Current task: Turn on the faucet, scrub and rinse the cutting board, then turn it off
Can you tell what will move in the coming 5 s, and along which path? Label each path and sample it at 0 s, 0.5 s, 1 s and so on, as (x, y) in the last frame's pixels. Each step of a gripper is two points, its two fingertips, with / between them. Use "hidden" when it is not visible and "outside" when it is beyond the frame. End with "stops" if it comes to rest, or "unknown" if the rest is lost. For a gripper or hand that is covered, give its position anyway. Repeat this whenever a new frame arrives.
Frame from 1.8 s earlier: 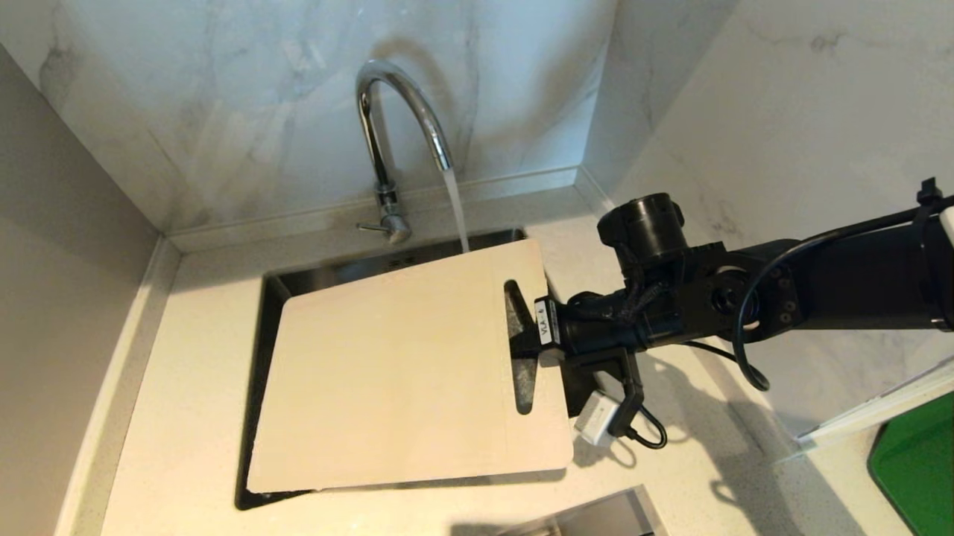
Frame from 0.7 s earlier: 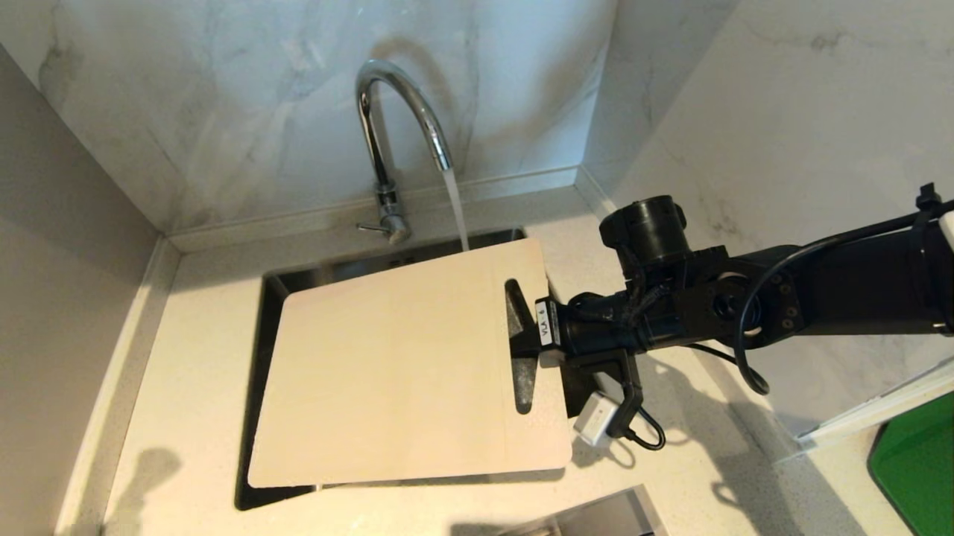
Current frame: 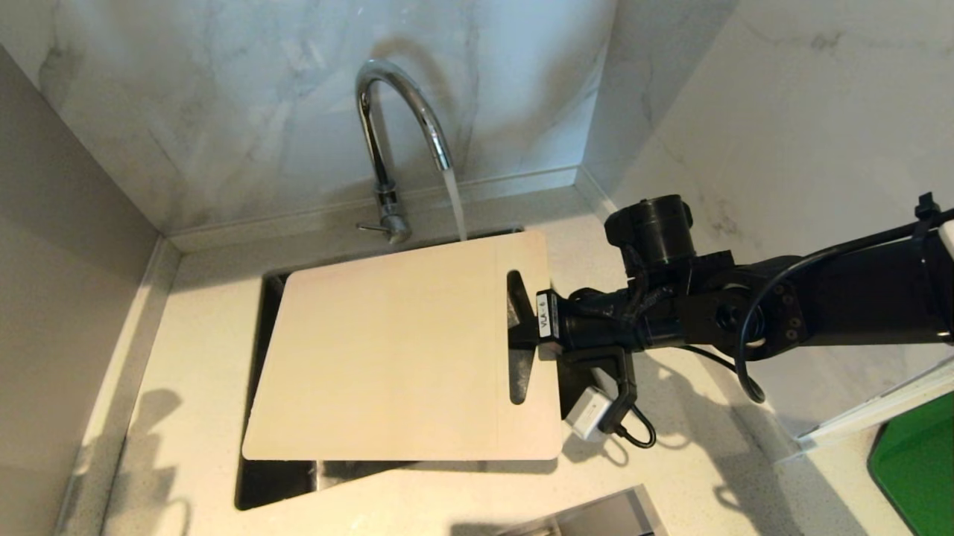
beige cutting board: (405, 354) (404, 354) (398, 344) (397, 345) (386, 361) (381, 368) (380, 370) (387, 373) (396, 377) (401, 379) (405, 380)
green and yellow sponge: hidden hidden (63, 240) (191, 256) (298, 232) (385, 245) (425, 268) (408, 279) (375, 286) (346, 290) (317, 293)
robot's left gripper: outside outside (63, 277)/(66, 276) (191, 292)/(193, 291) (302, 264)/(304, 263) (388, 273)/(391, 272) (427, 300)/(429, 299) (407, 310)/(410, 309) (373, 314)/(375, 313) (349, 319)/(351, 318) (315, 316)/(316, 316)
robot's right gripper: (502, 343)/(498, 341) (502, 341)/(497, 339) (499, 334)/(494, 331) (498, 336)/(493, 333) (488, 348)/(483, 346) (488, 357)/(483, 355) stops

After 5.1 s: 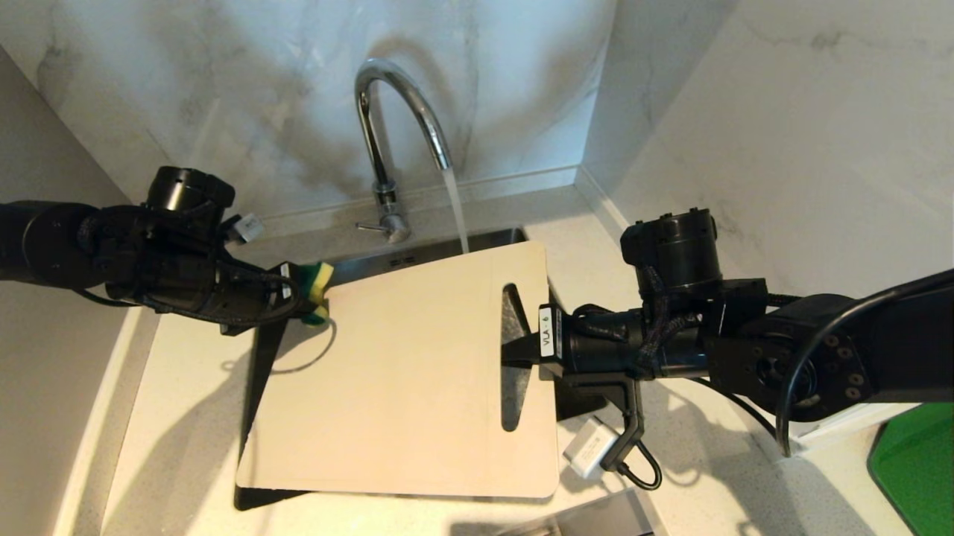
beige cutting board: (405, 380) (403, 384) (402, 383) (401, 381) (405, 383) (411, 383) (400, 376) (390, 369) (383, 364) (390, 365) (413, 374)
green and yellow sponge: (313, 293) (285, 286) (282, 266) (315, 258) (402, 308) (379, 344) (319, 352) (259, 360) (220, 298) (220, 245) (291, 254)
robot's left gripper: (311, 316)/(313, 315) (278, 308)/(280, 307) (256, 289)/(258, 289) (313, 279)/(314, 278) (420, 336)/(422, 335) (360, 378)/(362, 377) (296, 393)/(298, 393) (251, 391)/(253, 390) (222, 323)/(223, 322) (209, 268)/(211, 267) (313, 292)/(315, 291)

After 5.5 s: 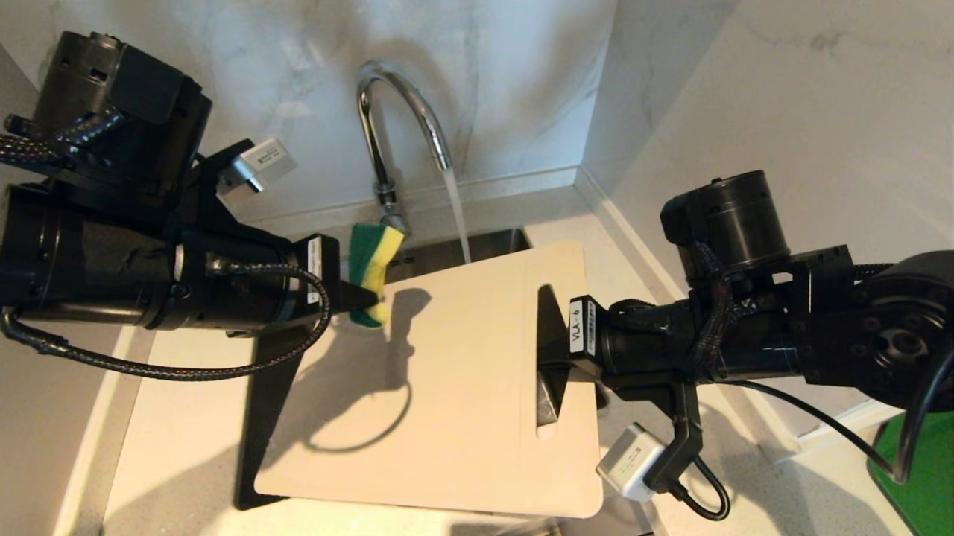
beige cutting board: (437, 386) (444, 362) (444, 363) (451, 360) (456, 360) (462, 362) (454, 363) (449, 366) (451, 365) (452, 362) (456, 356)
green and yellow sponge: (373, 275) (441, 304) (440, 354) (413, 394) (374, 394) (339, 412) (284, 408) (248, 342) (268, 312) (355, 389) (375, 424)
robot's left gripper: (367, 307)/(369, 306) (438, 338)/(441, 338) (430, 391)/(432, 391) (401, 431)/(404, 431) (366, 425)/(368, 425) (327, 440)/(329, 440) (267, 450)/(269, 450) (236, 347)/(238, 347) (284, 339)/(285, 338) (375, 454)/(377, 454) (356, 459)/(358, 460)
robot's right gripper: (534, 363)/(528, 360) (534, 341)/(529, 338) (534, 343)/(529, 340) (535, 339)/(529, 336) (535, 340)/(530, 337) (535, 341)/(530, 338) (535, 341)/(530, 338) (536, 343)/(530, 340) (537, 340)/(531, 337) stops

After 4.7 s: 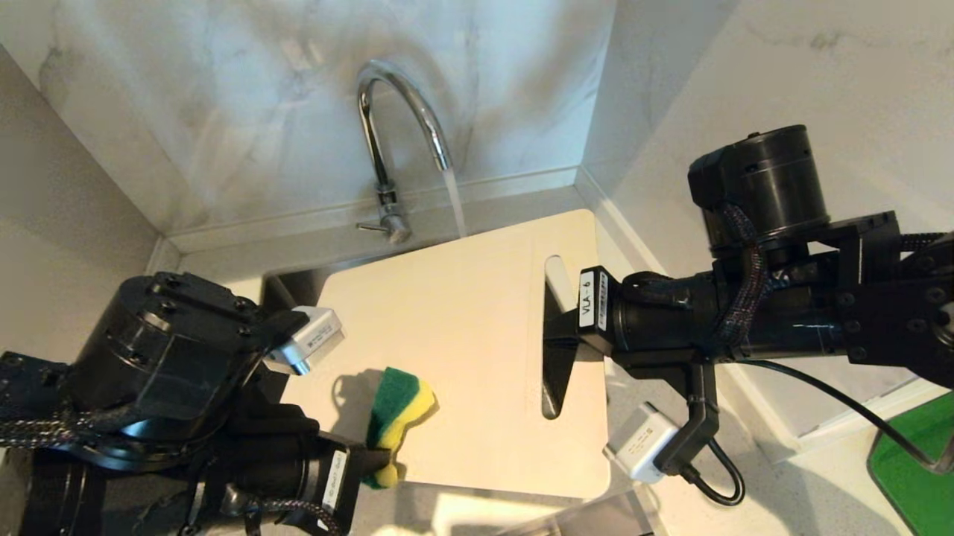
beige cutting board: (453, 360) (458, 353) (462, 354) (451, 364) (444, 361) (448, 364) (453, 369) (455, 383) (458, 396) (453, 393) (463, 389)
green and yellow sponge: (396, 424) (356, 426) (304, 448) (257, 417) (215, 339) (318, 305) (441, 278) (376, 331) (310, 383) (246, 338) (185, 299)
robot's left gripper: (378, 464)/(381, 465) (343, 458)/(345, 458) (293, 476)/(294, 476) (248, 448)/(250, 448) (215, 368)/(216, 367) (306, 314)/(307, 313) (439, 309)/(441, 308) (400, 388)/(402, 388) (304, 400)/(306, 400) (241, 363)/(243, 363) (180, 306)/(182, 305)
robot's right gripper: (540, 338)/(534, 335) (538, 333)/(533, 330) (538, 334)/(533, 331) (539, 341)/(534, 337) (536, 340)/(530, 336) (543, 337)/(537, 333) (553, 346)/(548, 342) (559, 362)/(554, 359) (559, 364)/(554, 360) (560, 365)/(555, 361) (566, 368)/(561, 364)

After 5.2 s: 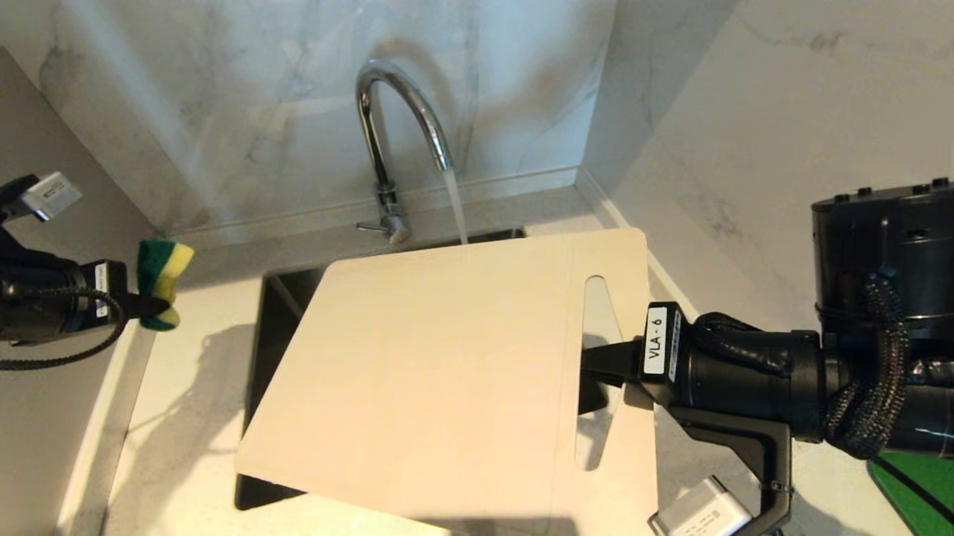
beige cutting board: (467, 387) (499, 360) (550, 355) (571, 337) (589, 322) (625, 340) (641, 345) (652, 334) (658, 314) (662, 324) (662, 334)
green and yellow sponge: (161, 283) (126, 315) (123, 336) (137, 351) (138, 356) (141, 368) (146, 374) (150, 379) (156, 386) stops
robot's left gripper: (159, 314)/(161, 313) (119, 352)/(122, 352) (114, 367)/(116, 367) (129, 381)/(131, 381) (126, 383)/(129, 382) (129, 395)/(131, 395) (135, 401)/(137, 401) (140, 405)/(142, 404) (145, 410)/(147, 410) stops
robot's right gripper: (573, 363)/(568, 358) (610, 343)/(606, 338) (666, 360)/(663, 353) (687, 345)/(686, 337) (709, 343)/(708, 334) (728, 370)/(728, 362) (740, 377)/(741, 368) (749, 355)/(750, 346) (742, 360)/(743, 352) (740, 375)/(740, 367) (738, 382)/(739, 374)

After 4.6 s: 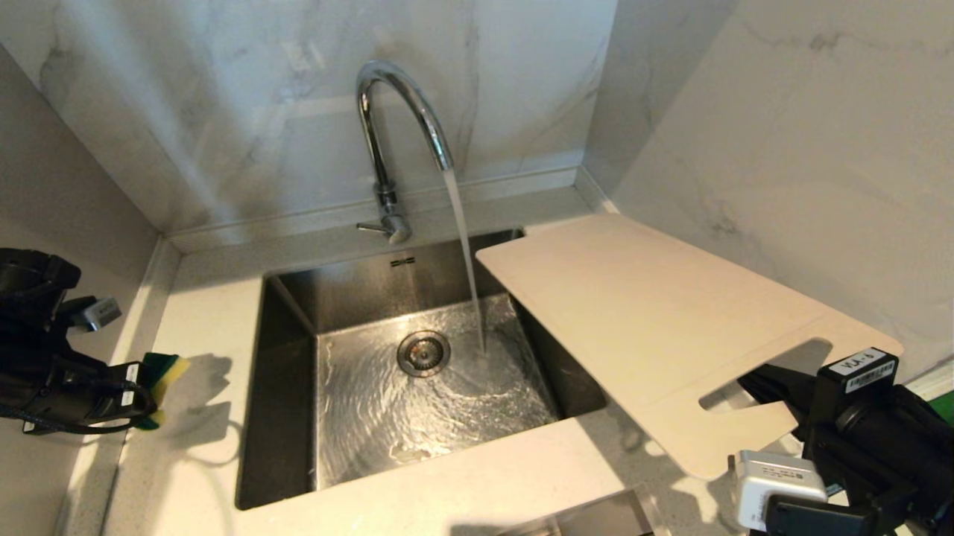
beige cutting board: (663, 328) (662, 336) (658, 341) (654, 346) (649, 351) (646, 362) (642, 373) (639, 381) (634, 381) (625, 381) (619, 383)
green and yellow sponge: (158, 389) (159, 383) (161, 382) (164, 381) (166, 380) (169, 379) (172, 378) (176, 374) (183, 375) stops
robot's left gripper: (147, 415)/(149, 415) (148, 409)/(150, 409) (150, 407)/(152, 407) (151, 405)/(154, 404) (154, 405)/(157, 405) (156, 406)/(158, 406) (159, 405)/(162, 405) (168, 399)/(170, 398) (174, 398)/(176, 397) stops
robot's right gripper: (742, 375)/(743, 367) (735, 383)/(735, 376) (724, 386)/(724, 379) (714, 395)/(713, 388) (707, 411)/(706, 403) (705, 460)/(705, 449) (693, 481)/(691, 469) (691, 491)/(689, 477) (685, 494)/(683, 480) (669, 481)/(667, 468) (661, 486)/(659, 473)

